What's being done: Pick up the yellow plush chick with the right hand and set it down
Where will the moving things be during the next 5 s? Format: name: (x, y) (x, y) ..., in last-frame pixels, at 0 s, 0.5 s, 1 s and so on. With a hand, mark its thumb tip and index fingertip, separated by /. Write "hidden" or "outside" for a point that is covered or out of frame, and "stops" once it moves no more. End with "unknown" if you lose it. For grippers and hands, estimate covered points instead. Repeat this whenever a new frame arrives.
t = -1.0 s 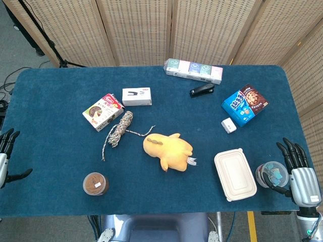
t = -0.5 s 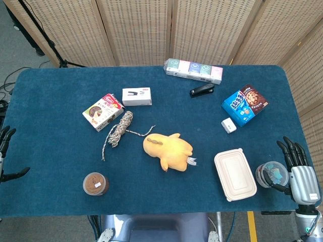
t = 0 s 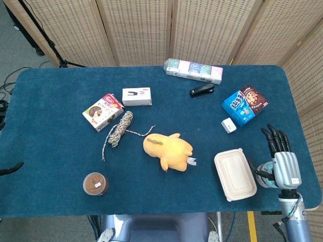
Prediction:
left robot hand: (24, 163)/(5, 123) (20, 158)/(0, 119) (20, 157)/(0, 118) (18, 156)/(0, 117) (18, 155)/(0, 116) (19, 155)/(0, 117) (21, 156)/(0, 117) (22, 156)/(0, 117) (23, 157)/(0, 117) (22, 157)/(0, 117) (20, 156)/(0, 117)
right robot hand: (248, 159)/(261, 129) (216, 150)/(226, 120) (180, 153)/(185, 123) (159, 160)/(161, 130) (148, 164)/(147, 134) (143, 159)/(142, 132) (152, 156)/(152, 130) (163, 160)/(165, 132) (162, 168)/(167, 137) (150, 168)/(154, 133) (144, 162)/(149, 131)

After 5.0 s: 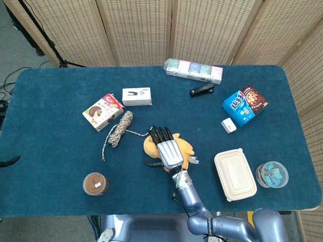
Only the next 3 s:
yellow plush chick: (170, 151) (174, 152) (178, 154) (175, 155) (168, 154) stops
left robot hand: (20, 156)/(0, 117) (22, 157)/(0, 117) (23, 157)/(0, 117) (23, 158)/(0, 118) (23, 158)/(1, 118) (24, 160)/(6, 120) (26, 166)/(8, 127)
right robot hand: (144, 162)/(149, 131) (159, 162)/(166, 131) (170, 166)/(178, 134) (168, 170)/(177, 138) (166, 169)/(172, 133) (199, 149)/(211, 113) (239, 152)/(257, 117)

